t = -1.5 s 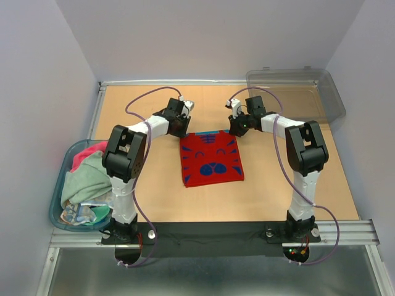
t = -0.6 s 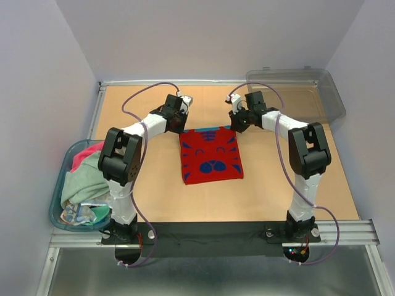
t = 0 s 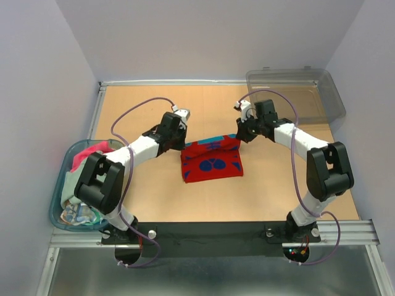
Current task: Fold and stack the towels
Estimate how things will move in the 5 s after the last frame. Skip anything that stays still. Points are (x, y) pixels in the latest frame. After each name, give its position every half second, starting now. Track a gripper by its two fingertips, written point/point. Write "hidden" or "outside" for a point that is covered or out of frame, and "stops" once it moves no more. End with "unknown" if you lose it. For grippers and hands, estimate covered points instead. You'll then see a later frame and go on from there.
robot's left gripper: (183, 144)/(183, 144) (180, 139)/(180, 139) (176, 131)/(180, 131) (167, 119)/(181, 124) (172, 117)/(184, 125) (176, 120)/(186, 129) (178, 126)/(184, 131) (179, 127)/(185, 132) (177, 124)/(183, 129) (180, 129)/(186, 134) (181, 129)/(185, 132)
robot's right gripper: (237, 137)/(237, 137) (237, 138)/(237, 138) (232, 132)/(234, 131) (231, 123)/(237, 117) (230, 130)/(234, 123) (231, 130)/(231, 129) stops

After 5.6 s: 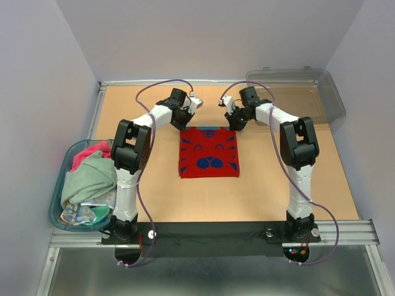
red and blue tiger towel: (209, 152) (207, 149) (207, 149) (208, 155) (208, 157) (208, 159) (208, 159) (208, 160) (208, 160) (212, 164) (214, 164)
robot's left gripper: (184, 129)/(184, 129) (181, 122)/(181, 122) (179, 127)/(179, 127) (181, 137)/(181, 137) (181, 151)/(181, 151) (180, 155)/(180, 155) (181, 157)/(181, 157) (172, 152)/(187, 154) (181, 162)/(190, 162) (178, 178)/(184, 176) (186, 150)/(195, 147)
robot's right gripper: (230, 129)/(230, 129) (231, 122)/(231, 122) (232, 126)/(232, 126) (234, 141)/(234, 141) (233, 150)/(233, 150) (232, 151)/(232, 151) (232, 160)/(232, 160) (227, 152)/(233, 148) (222, 164)/(227, 162) (231, 175)/(237, 174) (225, 147)/(231, 146)

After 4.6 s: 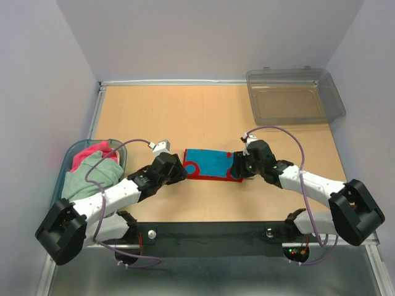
red and blue tiger towel: (213, 165) (214, 164) (212, 163) (209, 161) (209, 160) (209, 160) (209, 160) (207, 158) (208, 158) (212, 154) (221, 139)
robot's left gripper: (176, 174)/(186, 171) (191, 148)/(198, 146) (190, 153)/(195, 151) (187, 137)/(203, 136) (229, 167)/(243, 176) (228, 169)/(240, 177) (235, 173)/(235, 173) (232, 169)/(232, 169) (234, 167)/(234, 167) (233, 166)/(241, 170) (196, 140)/(216, 143)
robot's right gripper: (230, 171)/(239, 169) (225, 149)/(229, 148) (233, 153)/(237, 153) (237, 134)/(254, 135) (261, 150)/(279, 157) (257, 154)/(274, 160) (251, 157)/(266, 164) (239, 152)/(248, 162) (224, 149)/(231, 160) (227, 159)/(227, 159) (233, 132)/(233, 132)

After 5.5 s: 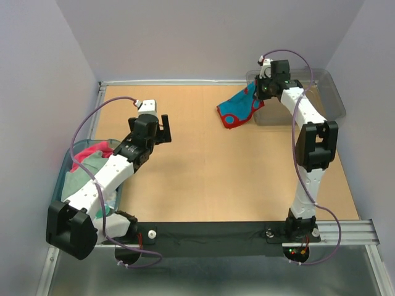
red and blue tiger towel: (241, 107) (262, 97) (271, 100) (279, 103) (285, 104) stops
green panda towel: (91, 179) (91, 179) (91, 179) (91, 179) (91, 179) (91, 179) (91, 179) (92, 179) (127, 127) (199, 158) (223, 182)
robot's left gripper: (145, 132)/(166, 130) (141, 133)/(161, 130) (142, 135)/(162, 134) (142, 136)/(162, 135) (142, 135)/(162, 134) (124, 138)/(144, 132) (87, 160)/(100, 147) (90, 165)/(90, 165) (126, 108)/(126, 108) (200, 143)/(218, 142) (189, 171)/(206, 169)
robot's right gripper: (254, 97)/(254, 97) (281, 92)/(281, 92) (290, 100)/(290, 100) (297, 101)/(297, 101) (302, 99)/(319, 97) (296, 87)/(317, 92) (254, 121)/(272, 121) (246, 124)/(263, 122) (248, 121)/(266, 119) (254, 122)/(274, 120) (238, 150)/(253, 148)

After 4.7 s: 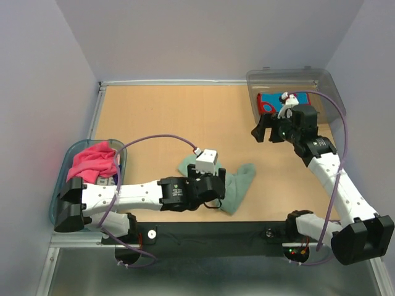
green panda towel: (222, 183) (224, 181) (225, 181) (225, 181) (224, 179) (228, 170) (231, 166) (228, 168) (221, 170) (218, 168) (217, 166)
robot's left gripper: (204, 180)/(223, 183) (181, 160)/(197, 157) (175, 169)/(189, 166) (176, 167)/(190, 164) (176, 167)/(189, 164) (170, 155)/(183, 151) (170, 157)/(184, 153) (163, 154)/(176, 148) (152, 168)/(163, 160) (160, 174)/(173, 167) (163, 171)/(174, 165)
robot's right gripper: (252, 131)/(270, 129) (235, 157)/(249, 155) (211, 159)/(222, 152) (208, 157)/(217, 150) (214, 150)/(214, 150) (216, 133)/(216, 133) (240, 143)/(240, 143) (212, 125)/(212, 125) (171, 167)/(180, 159) (197, 137)/(208, 129) (194, 140)/(203, 131)

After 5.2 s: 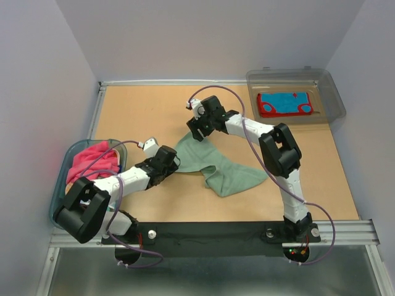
green panda towel: (217, 166) (217, 166) (213, 154) (196, 108) (193, 122) (199, 141) (207, 156) (205, 149) (206, 158) (207, 167) (207, 168)
robot's left gripper: (164, 170)/(174, 165) (167, 168)/(171, 166) (166, 157)/(166, 157) (155, 80)/(156, 80) (138, 88)/(139, 89) (155, 84)/(156, 84) (170, 106)/(171, 106) (170, 98)/(171, 98) (172, 127)/(172, 127) (176, 155)/(176, 155) (175, 157)/(175, 157)
robot's right gripper: (193, 138)/(202, 129) (191, 138)/(197, 130) (195, 132)/(195, 132) (219, 64)/(219, 64) (238, 78)/(238, 78) (235, 75)/(235, 75) (224, 101)/(224, 101) (225, 98)/(225, 98) (230, 122)/(230, 122) (234, 147)/(234, 147) (234, 153)/(234, 153)

